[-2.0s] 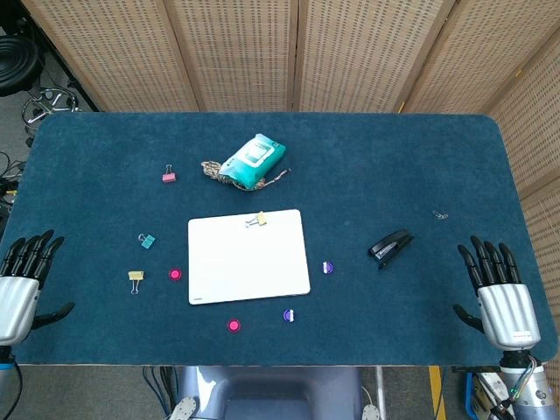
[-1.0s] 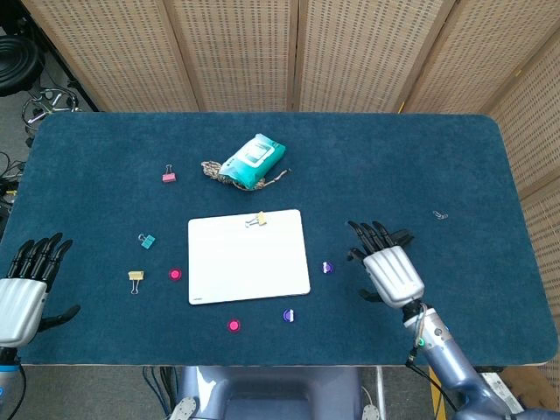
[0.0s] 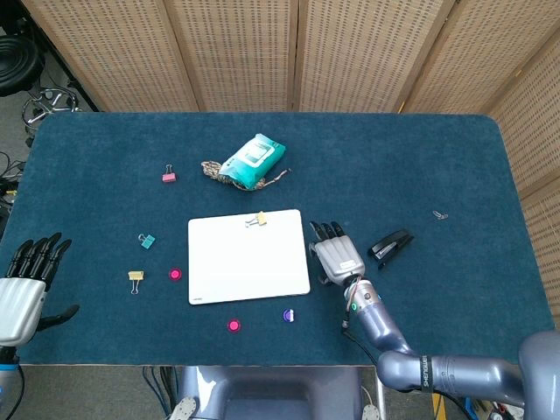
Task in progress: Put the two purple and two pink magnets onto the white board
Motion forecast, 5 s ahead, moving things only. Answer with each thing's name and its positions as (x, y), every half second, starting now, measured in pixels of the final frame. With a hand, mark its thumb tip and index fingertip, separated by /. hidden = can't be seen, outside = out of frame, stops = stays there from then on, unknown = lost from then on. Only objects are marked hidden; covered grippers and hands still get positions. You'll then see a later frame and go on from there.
purple round magnet: hidden (327, 267) (327, 267) (329, 265) (307, 259) (277, 251) (271, 249) stops
right robot hand: (321, 278)/(312, 254) (328, 277)/(319, 253) (329, 275)/(323, 259) (330, 272)/(326, 259) (309, 266)/(303, 253) (281, 260)/(272, 239) (282, 267)/(264, 226) (299, 285)/(282, 250) (316, 323)/(298, 294) (307, 325)/(295, 301) (300, 326)/(291, 306)

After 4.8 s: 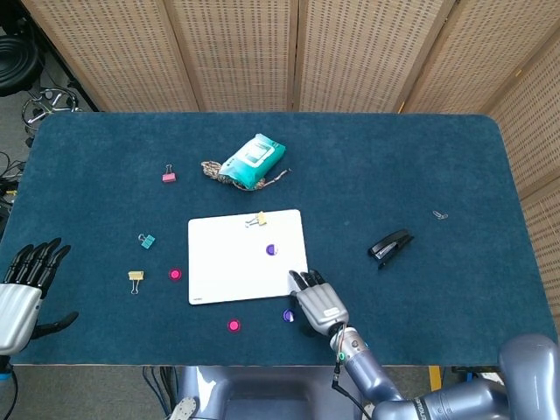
purple round magnet: (288, 315) (288, 315) (288, 315) (289, 318) (288, 319) (280, 302) (273, 280) (269, 275) stops
right robot hand: (302, 327)/(291, 305) (298, 325)/(290, 307) (295, 324)/(289, 308) (294, 325)/(289, 311) (293, 325)/(288, 311) (286, 309)/(282, 294) (279, 287)/(277, 273) (275, 282)/(272, 268) (273, 277)/(270, 263) (273, 275)/(264, 252) (304, 270)/(290, 232)

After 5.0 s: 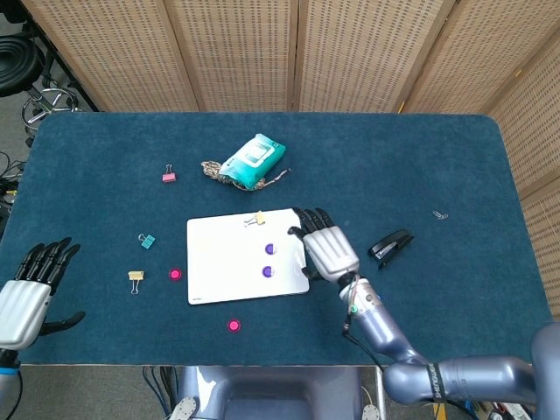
left robot hand: (84, 314)/(79, 246) (117, 329)/(131, 267) (154, 342)/(185, 290) (190, 346)/(221, 307) (211, 345)/(236, 313) (221, 342)/(242, 314) (225, 338)/(242, 316) (227, 336)/(242, 318) (229, 333)/(240, 319) (229, 331)/(238, 319) (226, 323)/(236, 310)
right robot hand: (304, 270)/(290, 232) (381, 294)/(377, 243) (445, 318)/(448, 255) (451, 324)/(454, 264) (452, 325)/(454, 266) (452, 325)/(453, 268) (452, 326)/(453, 270) stops

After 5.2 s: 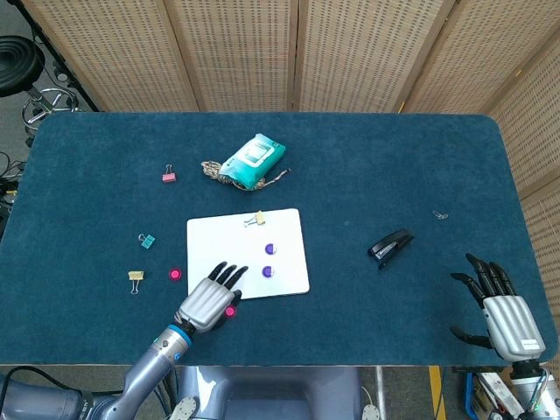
pink round magnet: (230, 312) (220, 276) (223, 271) stops
pink round magnet: (175, 274) hidden (175, 274) (175, 274) hidden (175, 274) (175, 274) (175, 274) (175, 274) (179, 267) (190, 251)
left robot hand: (225, 318)/(235, 304) (216, 284)/(225, 270) (219, 279)/(227, 264) (215, 277)/(223, 260) (196, 279)/(207, 254) (166, 288)/(180, 258) (169, 287)/(178, 261) (171, 284)/(178, 264) (172, 282)/(178, 267) (176, 274)/(182, 261) (186, 258)/(193, 244)

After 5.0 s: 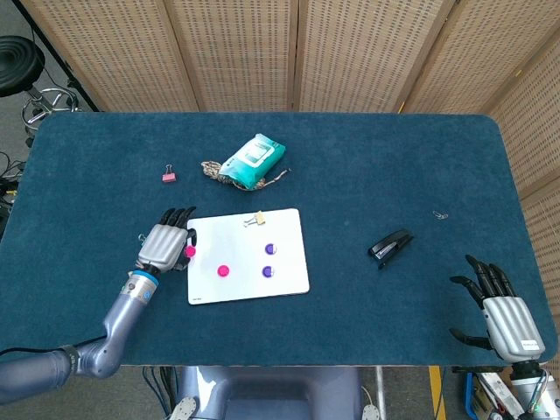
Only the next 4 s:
pink round magnet: (190, 251) (215, 243) (229, 245) (229, 246) stops
left robot hand: (186, 258)/(193, 244) (213, 250)/(219, 236) (227, 253)/(234, 239) (227, 254)/(233, 240) (225, 255)/(230, 241) (223, 258)/(230, 234) (220, 249)/(228, 199) (157, 261)/(159, 197) (80, 308)/(61, 243)
right robot hand: (451, 330)/(451, 279) (451, 329)/(451, 278) (451, 329)/(451, 278) (452, 328)/(452, 278) (452, 328)/(453, 278) (453, 328)/(454, 277) (453, 328)/(454, 276) (454, 325)/(464, 260) (461, 325)/(474, 261)

